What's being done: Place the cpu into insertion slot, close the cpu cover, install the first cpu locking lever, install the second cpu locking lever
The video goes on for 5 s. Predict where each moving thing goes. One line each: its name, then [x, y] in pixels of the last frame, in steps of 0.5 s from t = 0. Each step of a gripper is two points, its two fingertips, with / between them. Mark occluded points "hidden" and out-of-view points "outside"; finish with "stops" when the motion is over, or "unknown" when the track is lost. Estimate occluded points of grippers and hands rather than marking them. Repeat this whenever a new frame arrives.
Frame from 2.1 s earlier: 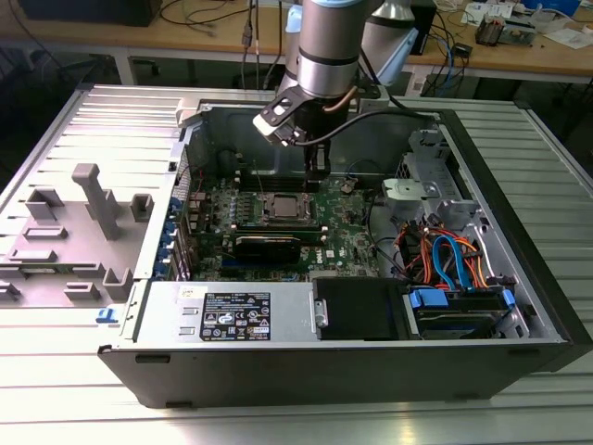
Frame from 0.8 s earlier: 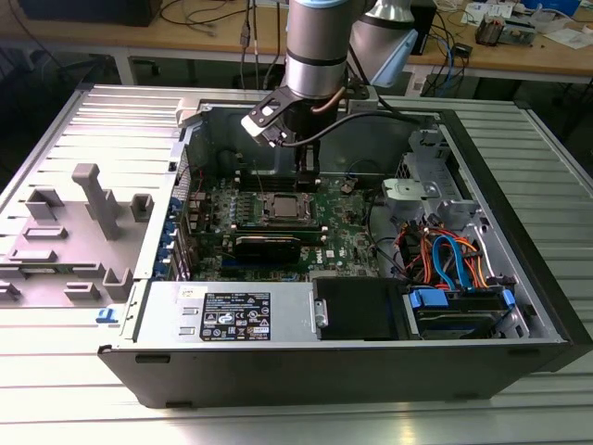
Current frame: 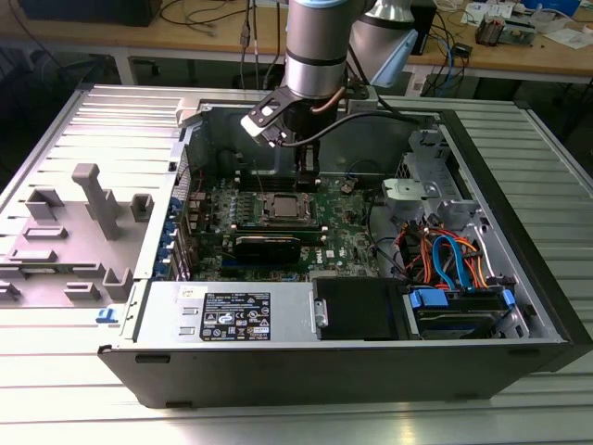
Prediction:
metal CPU locking lever: [307, 204] [305, 204] [302, 206] [297, 209] [294, 211] [293, 213] [292, 214] [290, 215] stops
gripper: [302, 190]/[302, 190] [301, 191]/[300, 190] [294, 193]/[294, 193] [284, 198]/[284, 198] [278, 200]/[278, 200] [272, 204]/[272, 204] stops

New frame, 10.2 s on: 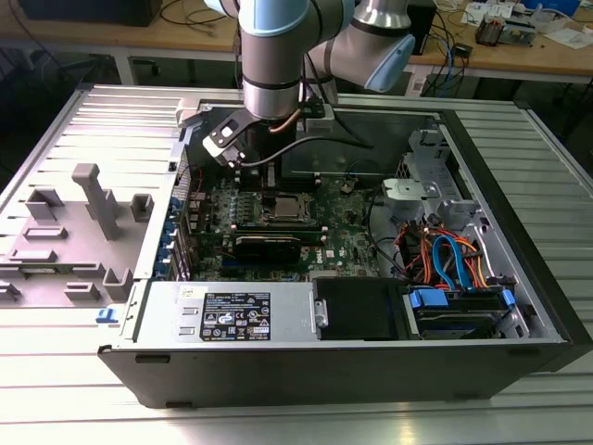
gripper: [269, 203]/[269, 203] [273, 202]/[273, 202] [275, 202]/[275, 202] [279, 202]/[279, 202] [283, 203]/[283, 202] [283, 202]/[283, 202] [283, 200]/[283, 200] [283, 199]/[283, 199] [284, 194]/[283, 194] [284, 188]/[284, 188] [284, 188]/[284, 188]

